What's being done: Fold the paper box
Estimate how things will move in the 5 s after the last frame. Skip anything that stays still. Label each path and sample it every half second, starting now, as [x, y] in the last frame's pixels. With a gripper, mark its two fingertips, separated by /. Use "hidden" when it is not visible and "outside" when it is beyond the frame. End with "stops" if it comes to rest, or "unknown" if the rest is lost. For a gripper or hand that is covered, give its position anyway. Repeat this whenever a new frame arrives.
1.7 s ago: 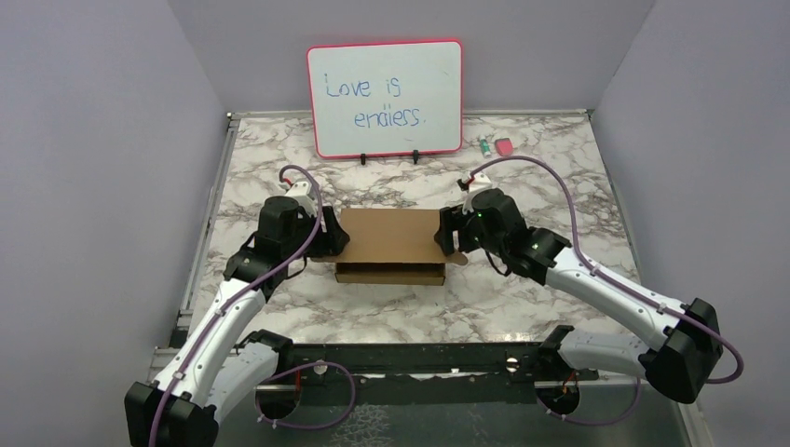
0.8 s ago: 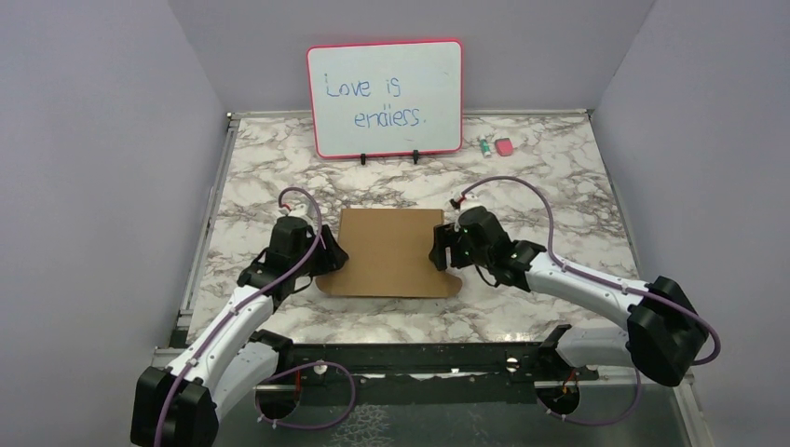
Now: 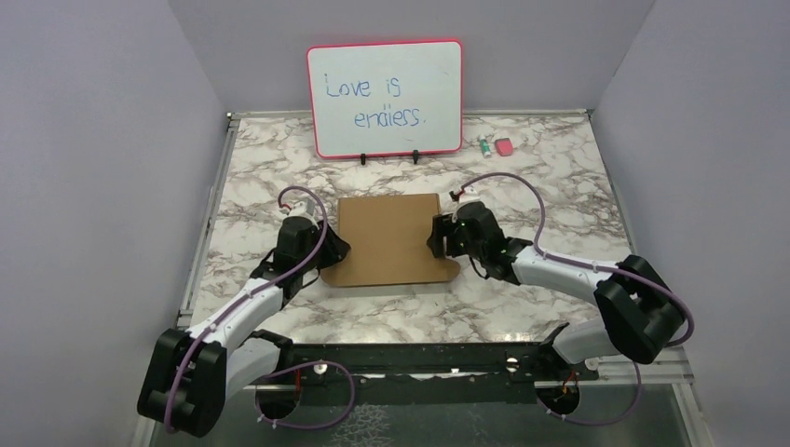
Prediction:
robot's left gripper: [339, 249]/[349, 245] [329, 231]/[349, 224] [328, 235]/[352, 228] [335, 246]/[355, 240] [311, 212]/[341, 206] [270, 204]/[310, 202] [261, 208]/[302, 204] [261, 208]/[301, 204] [261, 209]/[301, 205] [255, 190]/[298, 187] [266, 191]/[308, 196]
robot's right gripper: [429, 241]/[452, 235] [431, 231]/[454, 224] [421, 237]/[441, 228] [420, 242]/[439, 233] [413, 249]/[429, 232] [395, 293]/[398, 262] [388, 287]/[387, 263] [389, 265]/[389, 257] [392, 248]/[392, 248] [384, 234]/[384, 234] [396, 233]/[396, 233]

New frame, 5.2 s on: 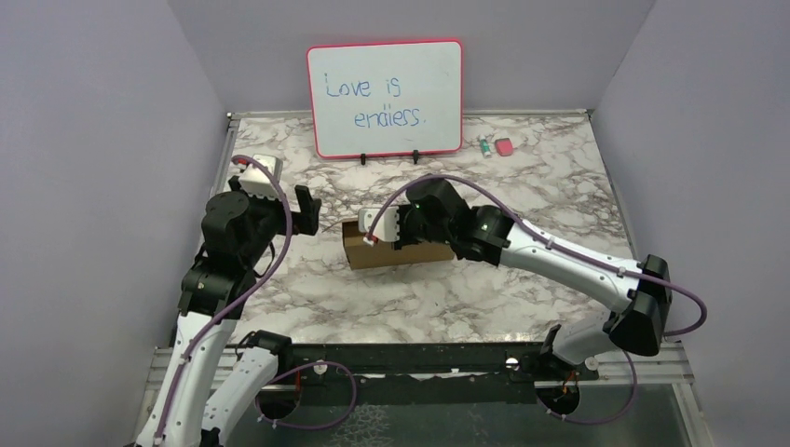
brown cardboard box: [397, 242] [399, 237] [399, 234] [400, 232] [400, 231] [400, 231] [400, 230] [404, 227] stops
robot's left gripper: [278, 192]/[319, 199] [301, 195]/[336, 206] [306, 202]/[338, 214] [315, 203]/[340, 213] [324, 204]/[340, 211] [334, 209]/[338, 210] [341, 210]/[343, 211] [345, 207]/[347, 206] stops
robot's right gripper: [394, 218]/[394, 218] [388, 216]/[388, 201] [418, 205]/[431, 179] [461, 196]/[479, 182] [464, 199]/[472, 193] [463, 198]/[463, 198] stops

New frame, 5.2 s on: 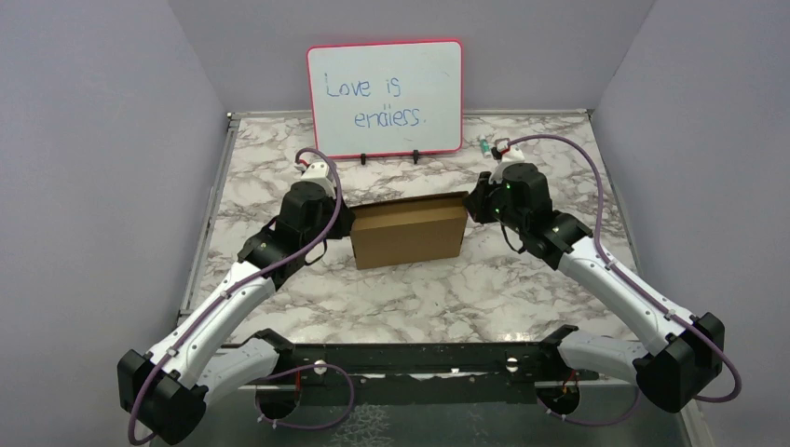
robot's left gripper: [350, 216]/[354, 216] [335, 225]/[358, 225] [326, 222]/[357, 214] [322, 220]/[344, 205] [338, 227]/[353, 215] [344, 234]/[356, 225] [348, 231]/[354, 225] [350, 215]/[356, 210] [349, 220]/[353, 215] stops
robot's right gripper: [464, 201]/[465, 201] [460, 206]/[478, 203] [466, 185]/[491, 187] [465, 190]/[480, 196] [460, 204]/[471, 208] [460, 209]/[468, 212] stops

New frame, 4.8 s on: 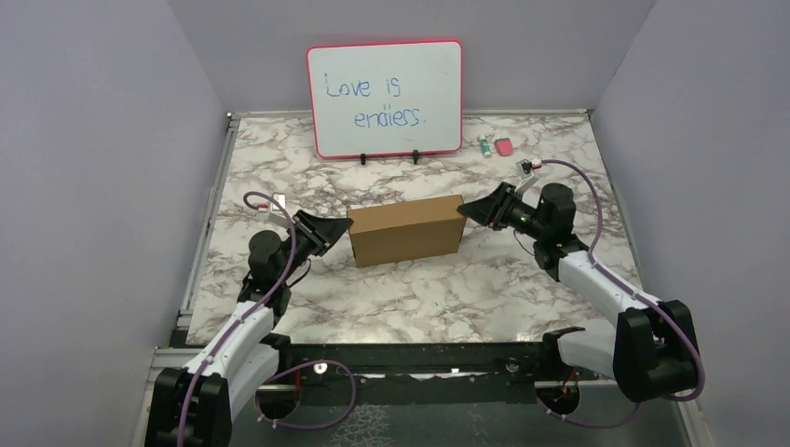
brown cardboard box: [405, 231] [404, 231] [404, 231] [404, 231] [405, 231] [406, 232] [405, 231] [405, 231] [403, 227] [397, 213] [396, 227]
robot's left gripper: [348, 225]/[351, 222] [328, 217]/[348, 211] [341, 186]/[372, 205] [391, 192]/[404, 229] [409, 204]/[414, 239] [409, 200]/[414, 234] [403, 186]/[409, 226] [406, 199]/[410, 235] [405, 204]/[409, 230] [392, 198]/[400, 223] [395, 217]/[403, 239]
robot's right gripper: [459, 210]/[464, 211] [457, 213]/[468, 214] [469, 208]/[491, 198] [484, 220]/[510, 202] [485, 223]/[512, 205] [483, 226]/[509, 207] stops

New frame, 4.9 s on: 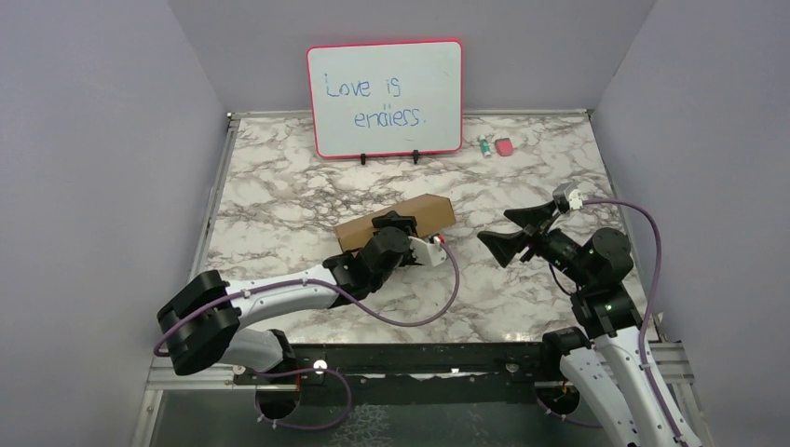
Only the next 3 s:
brown cardboard box: [396, 225] [396, 236] [396, 246] stops
robot's left gripper: [394, 214]/[402, 236] [397, 230]/[409, 261] [394, 227]/[414, 260] [328, 204]/[364, 213] [256, 210]/[296, 204] [221, 226]/[263, 216] [221, 224]/[264, 215]
robot's right gripper: [481, 231]/[504, 211] [481, 231]/[504, 211] [481, 231]/[505, 211] [493, 219]/[523, 206] [530, 204]/[569, 202] [542, 208]/[581, 213] [544, 206]/[583, 211]

